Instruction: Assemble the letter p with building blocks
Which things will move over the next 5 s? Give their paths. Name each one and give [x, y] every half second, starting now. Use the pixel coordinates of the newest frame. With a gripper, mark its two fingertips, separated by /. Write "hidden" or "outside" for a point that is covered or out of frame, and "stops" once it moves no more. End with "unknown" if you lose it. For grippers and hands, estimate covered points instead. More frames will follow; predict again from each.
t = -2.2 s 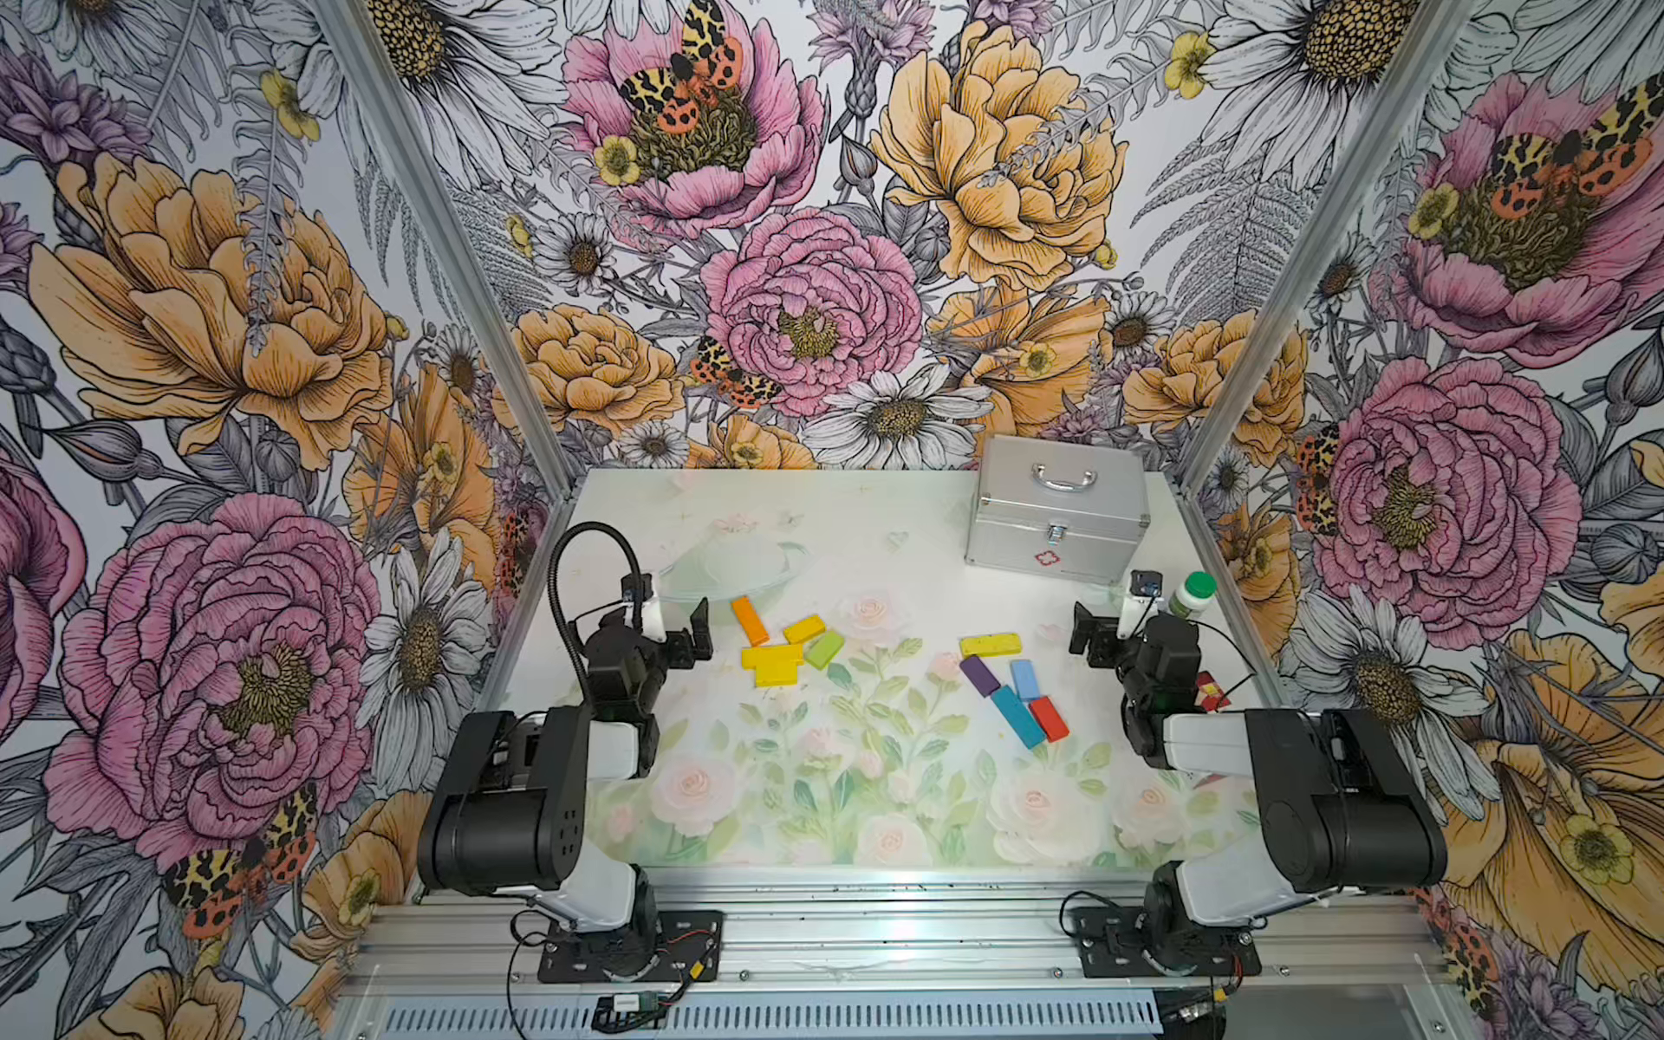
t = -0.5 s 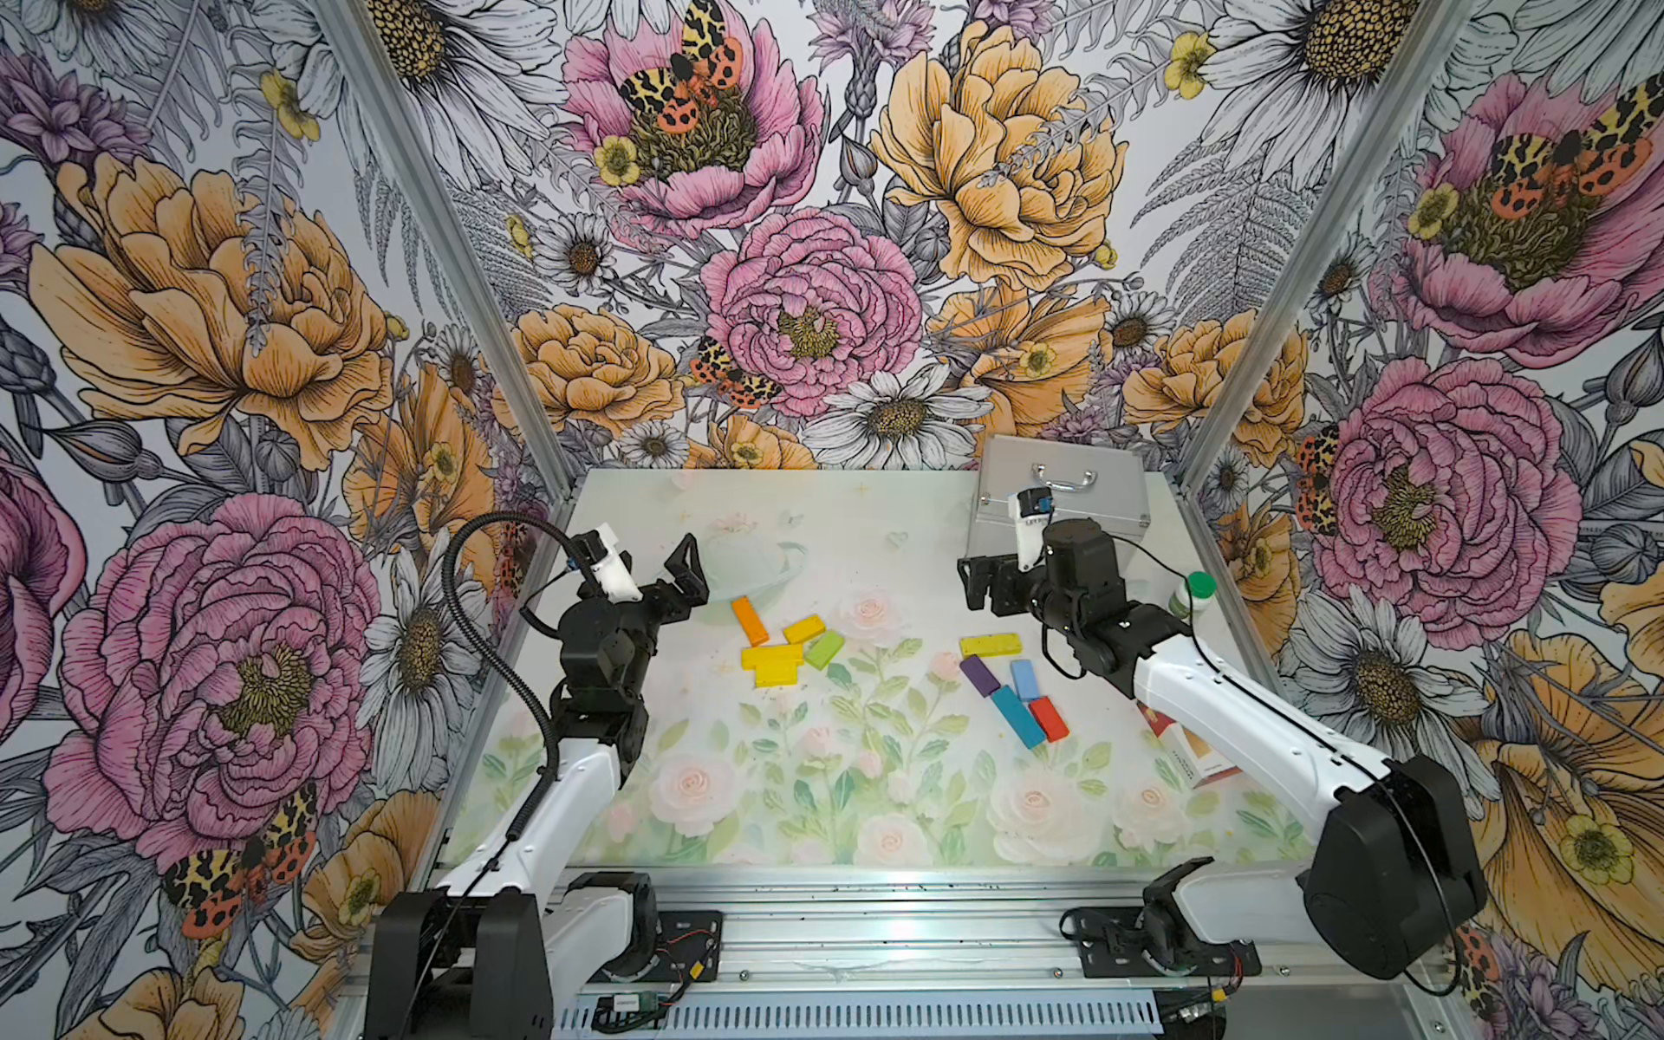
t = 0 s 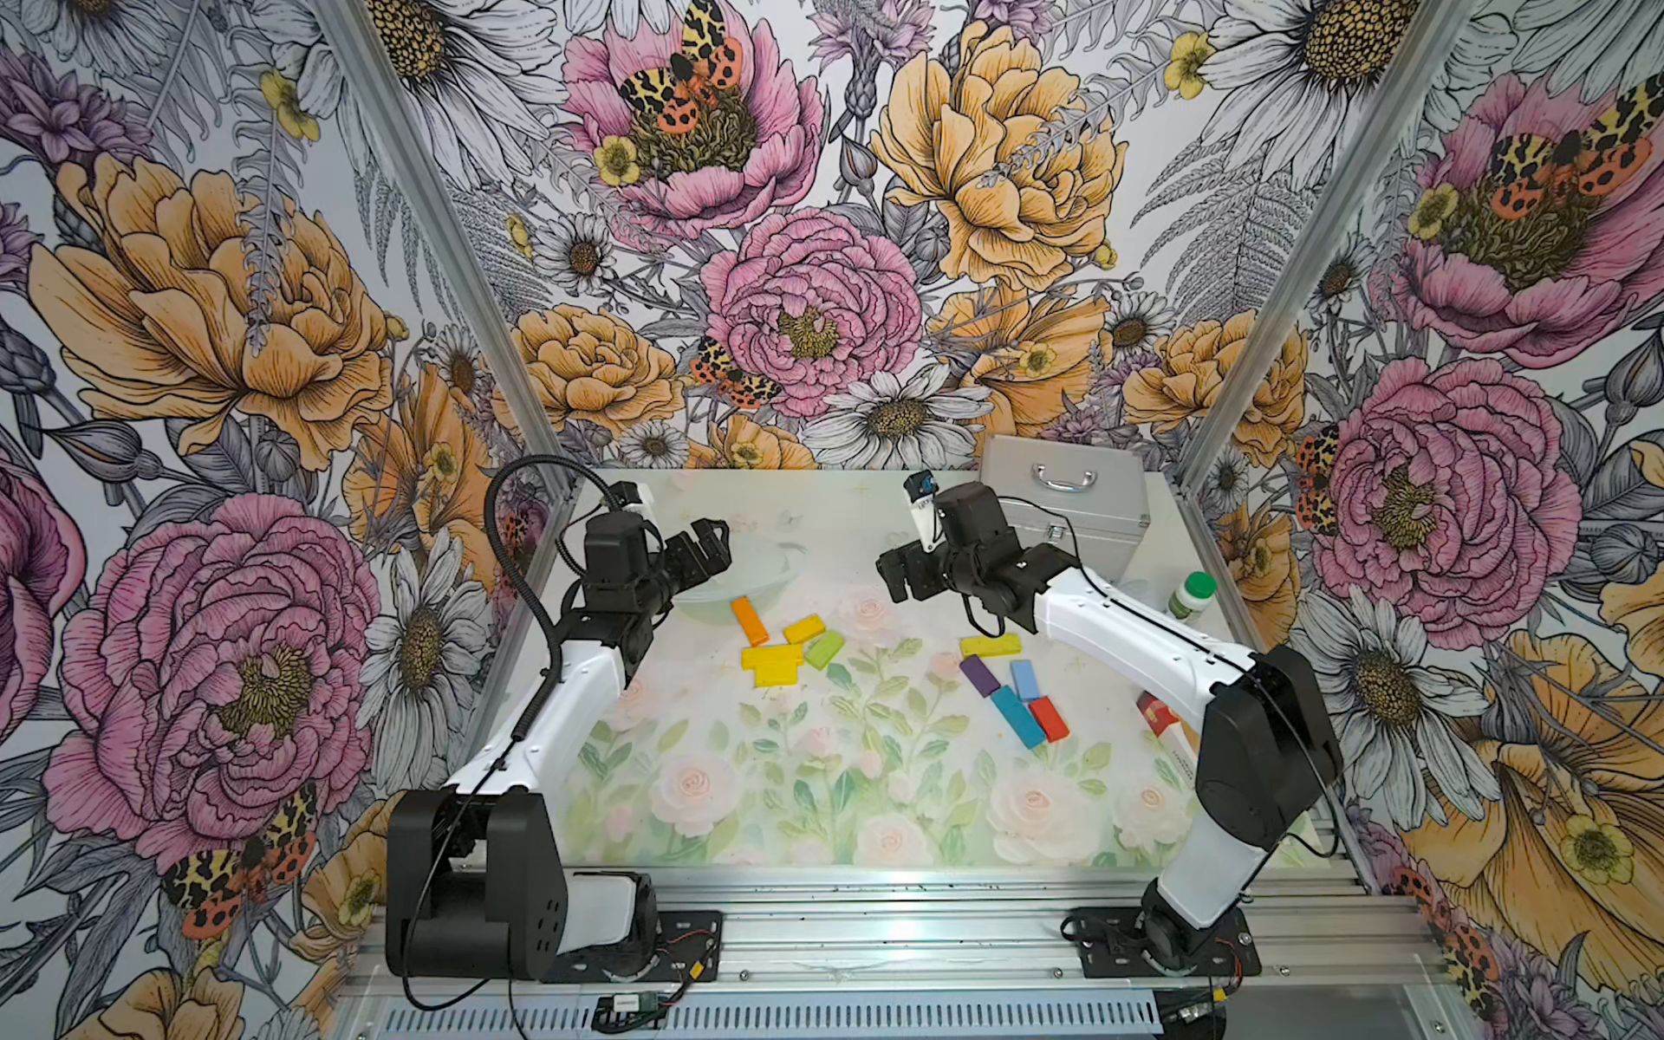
orange block: [749, 619] [749, 619] [749, 619] [749, 619] [751, 620] [759, 623] [771, 629] stops
robot's left gripper: [674, 551]/[726, 527] [702, 591]/[752, 567] [733, 609]/[772, 588] [742, 620]/[782, 606] [739, 622]/[777, 612] [761, 619]/[774, 623] [770, 616]/[780, 626] [770, 628]/[775, 640] [780, 620]/[781, 634] [777, 629]/[777, 643] [759, 592]/[781, 645]
robot's right gripper: [882, 563]/[940, 540] [838, 569]/[880, 549] [834, 584]/[873, 566] [857, 619]/[893, 602] [878, 635]/[913, 619] [895, 630]/[929, 617] [901, 642]/[934, 628] [905, 649]/[937, 634] [901, 652]/[934, 638] [895, 654]/[929, 638] [886, 656]/[921, 639]

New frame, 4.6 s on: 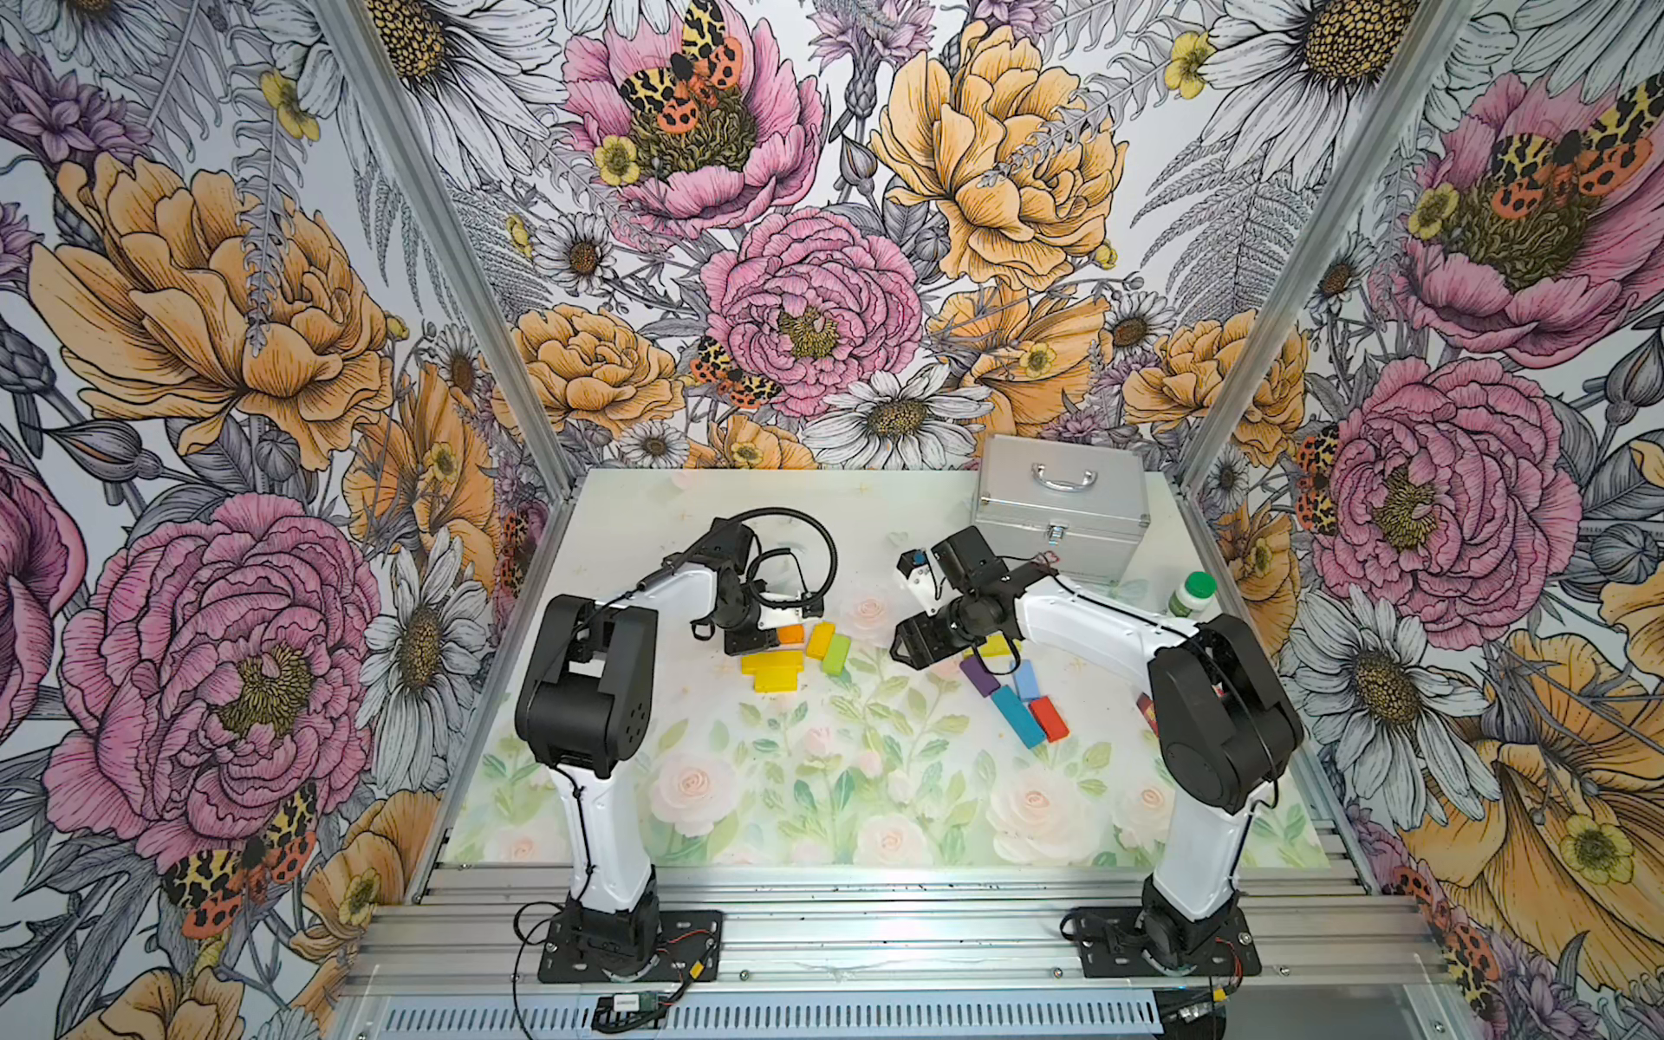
long yellow block: [772, 663] [772, 666] [774, 667] [775, 668] [775, 667] [775, 666] [791, 674] [818, 688] [845, 702] [858, 718] [858, 718]
short yellow block: [775, 681] [777, 686] [777, 686] [777, 686] [777, 686] [777, 686] [789, 695] [809, 709] [829, 723] [842, 746] [842, 746]
robot's left gripper: [774, 627]/[775, 644] [755, 577]/[786, 627] [733, 588]/[785, 590] [754, 661]/[754, 661] [736, 664]/[736, 664] [730, 671]/[730, 671] [755, 671]/[755, 671] [777, 678]/[777, 678] [815, 699]/[815, 699] [801, 710]/[828, 702] [727, 661]/[779, 638]
robot's right gripper: [893, 655]/[927, 639] [885, 657]/[919, 640] [864, 653]/[888, 641] [814, 662]/[815, 661] [810, 654]/[812, 653] [811, 654]/[813, 654] [814, 652]/[816, 652] [839, 676]/[840, 676] [878, 709]/[880, 709] [884, 690]/[900, 687] [818, 597]/[850, 594]

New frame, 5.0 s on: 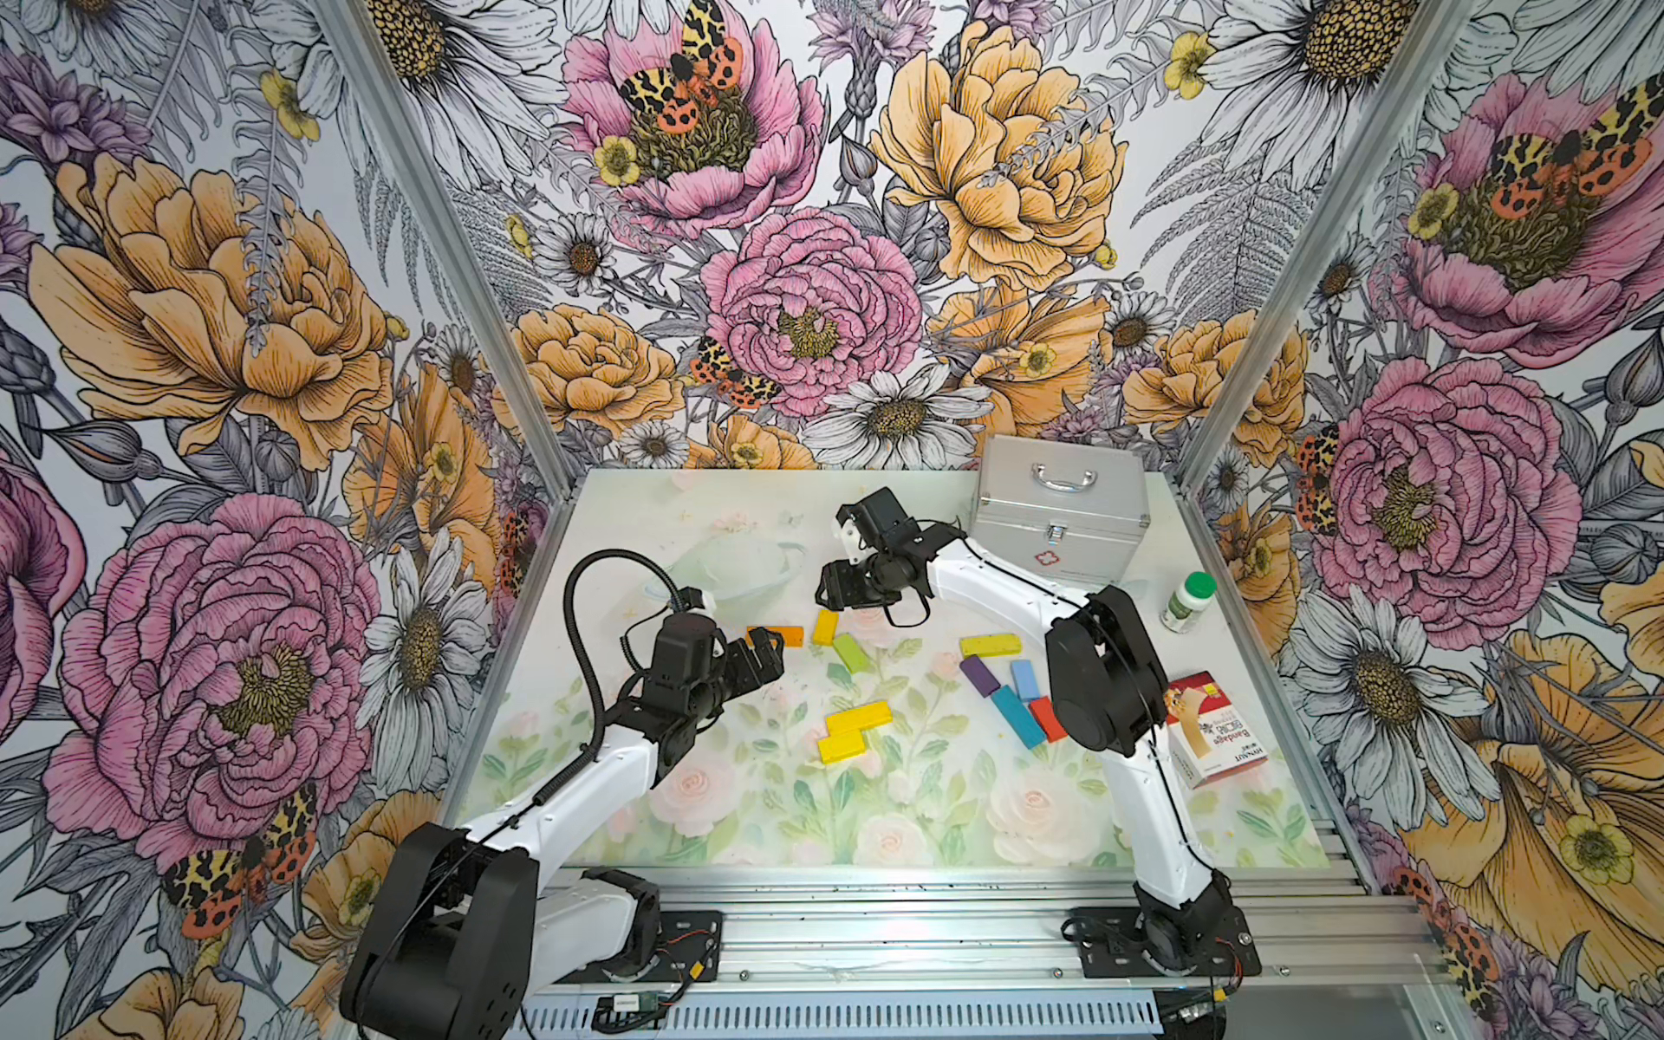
small amber-yellow block: [824, 627] [824, 627] [824, 627] [824, 627] [827, 627] [821, 640] [815, 654] stops
robot's left gripper: [727, 660]/[779, 638] [701, 653]/[742, 621] [699, 654]/[740, 622] [696, 659]/[738, 627] [694, 662]/[738, 630] [691, 658]/[735, 626] [693, 671]/[737, 641] [701, 675]/[743, 647] [713, 681]/[754, 656] [764, 674]/[764, 674] [777, 674]/[777, 674]
robot's right gripper: [818, 597]/[850, 594] [806, 597]/[837, 595] [814, 607]/[838, 605] [815, 615]/[838, 614] [823, 621]/[840, 619] [830, 640]/[847, 637] [798, 649]/[816, 647] [798, 652]/[816, 651] [793, 654]/[823, 653] [842, 612]/[844, 612] [822, 649]/[824, 649]

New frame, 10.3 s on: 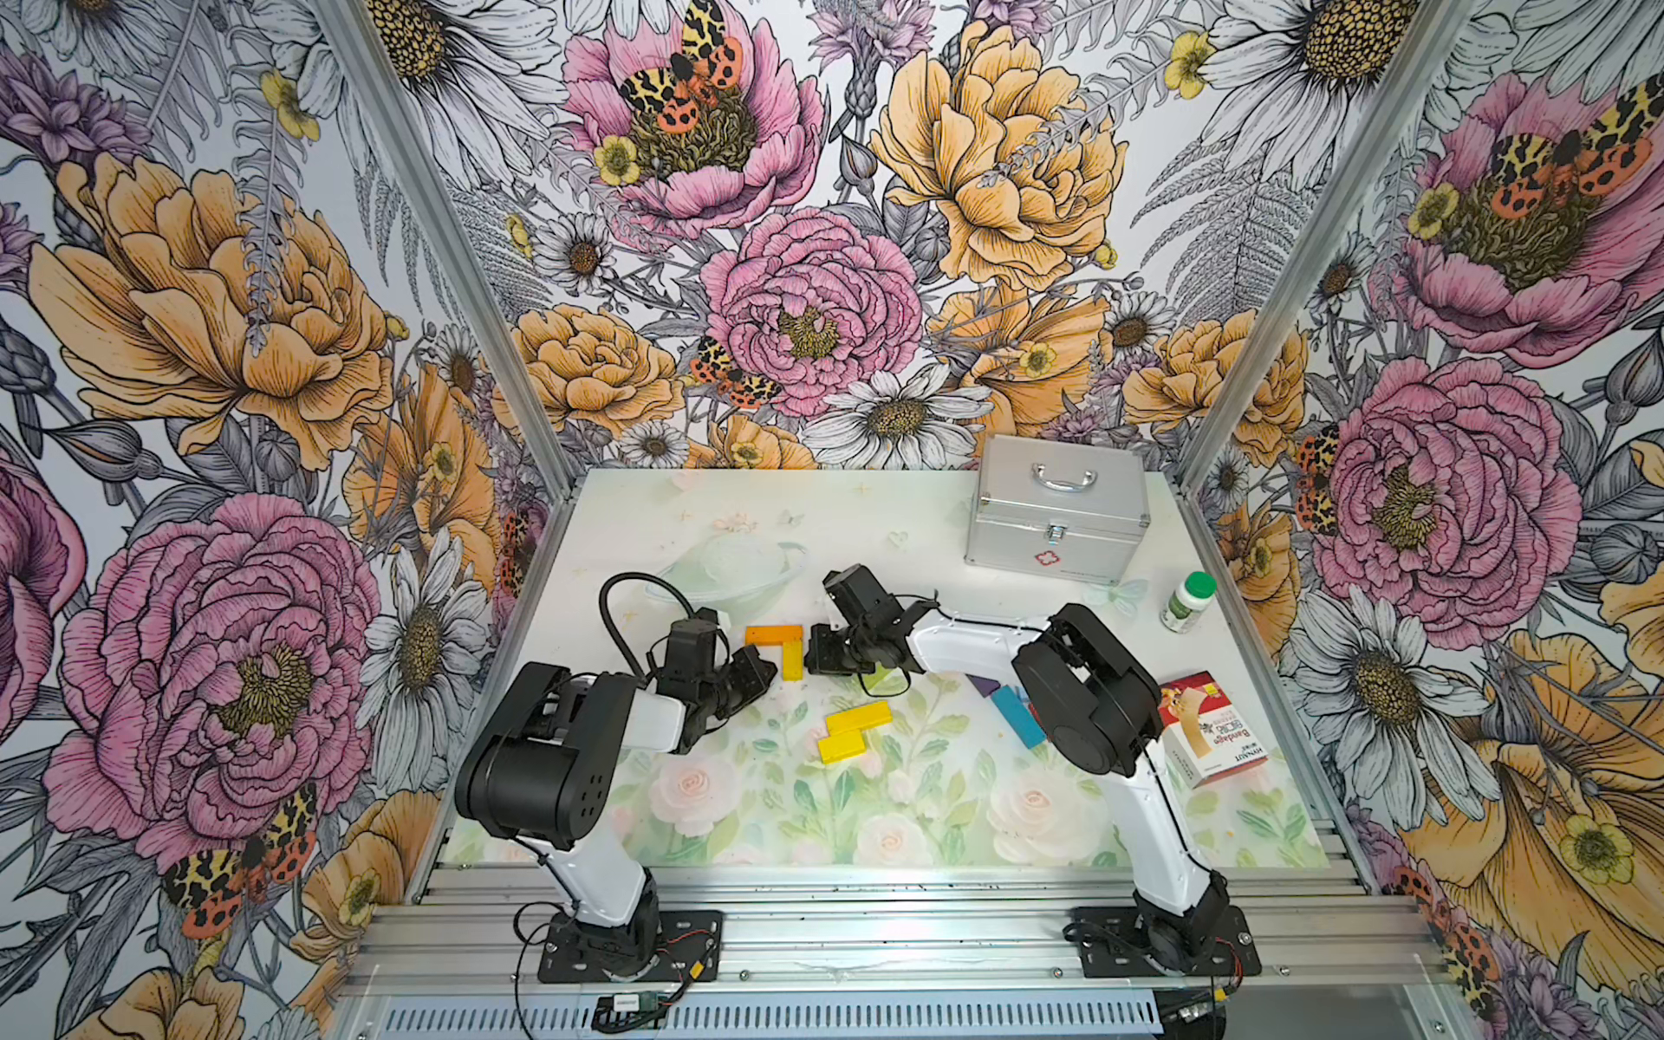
robot's left gripper: [775, 669]/[775, 669] [757, 657]/[766, 651] [772, 656]/[799, 649] [735, 668]/[762, 657] [706, 682]/[733, 666] [705, 686]/[733, 669] [692, 689]/[715, 666] [662, 686]/[678, 658] stops
robot's right gripper: [808, 661]/[809, 661] [830, 659]/[852, 659] [858, 659]/[906, 657] [857, 674]/[903, 654] [854, 686]/[889, 661] [858, 676]/[889, 655] [798, 650]/[825, 622] [750, 704]/[771, 669] [733, 704]/[753, 668] [731, 708]/[752, 673] [725, 677]/[762, 632]

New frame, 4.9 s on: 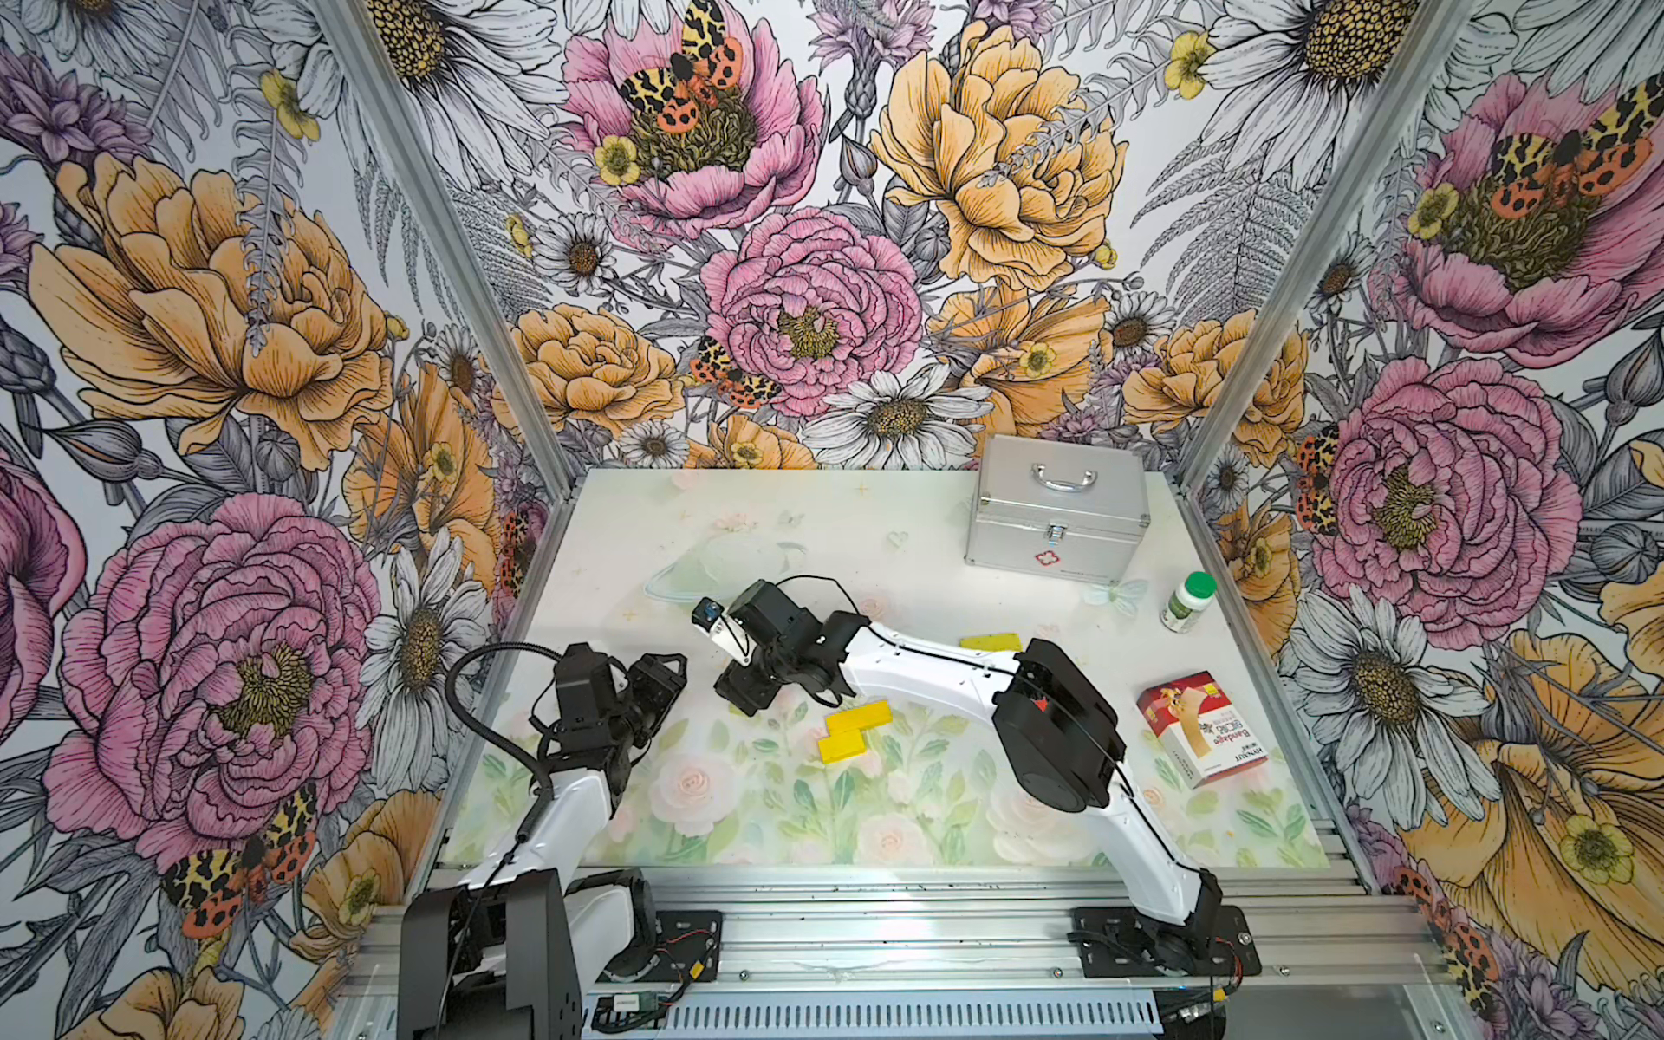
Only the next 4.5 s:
robot's left gripper: [666, 687]/[683, 659] [671, 690]/[695, 654] [694, 685]/[705, 673] [704, 681]/[704, 681] [716, 686]/[716, 686] [724, 696]/[724, 696] [734, 678]/[734, 678] stops
robot's right gripper: [719, 690]/[749, 648] [730, 622]/[770, 602] [763, 666]/[765, 666] [774, 697]/[776, 697] [763, 700]/[765, 700] [759, 694]/[761, 694] [758, 680]/[760, 680] [760, 672]/[762, 672] stops

